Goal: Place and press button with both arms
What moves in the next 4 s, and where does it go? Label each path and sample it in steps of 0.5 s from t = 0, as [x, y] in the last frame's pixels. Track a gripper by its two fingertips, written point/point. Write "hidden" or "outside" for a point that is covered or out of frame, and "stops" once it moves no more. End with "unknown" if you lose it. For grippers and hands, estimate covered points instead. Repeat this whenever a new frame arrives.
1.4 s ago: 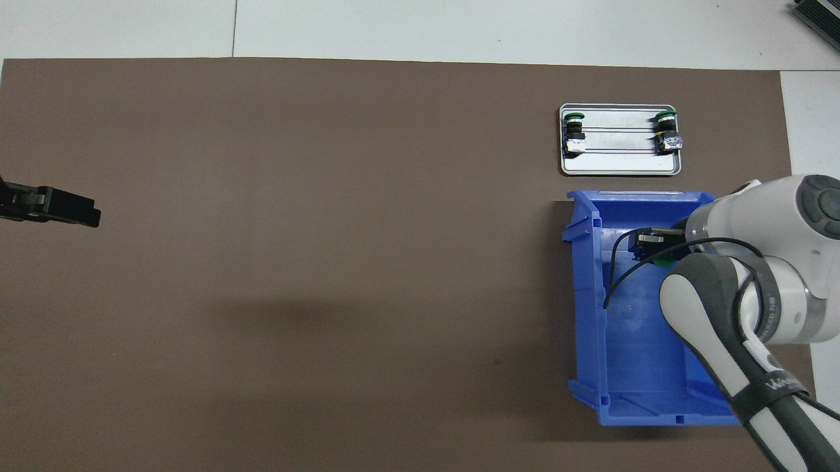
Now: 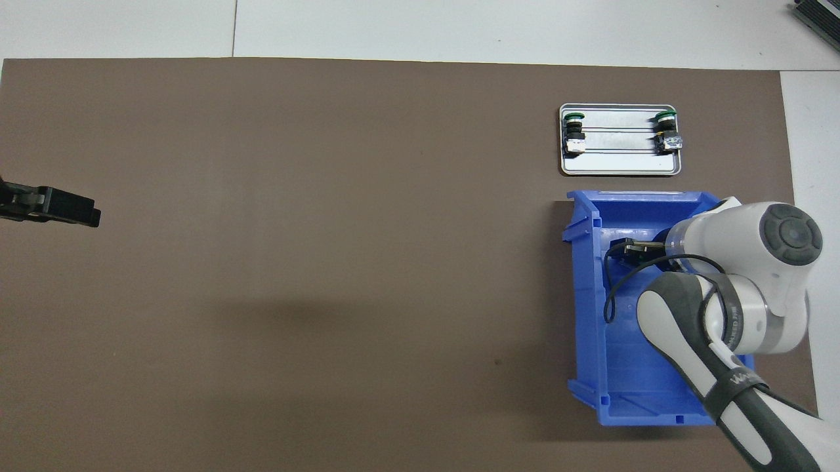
robot's right gripper: [657, 260]/[616, 253] [667, 244]/[622, 237] [711, 236]/[657, 228] [784, 233]/[717, 226] [837, 229]/[769, 220] [810, 209]/[742, 202] [799, 216]/[728, 214] [808, 217]/[735, 214] [807, 217]/[734, 214]

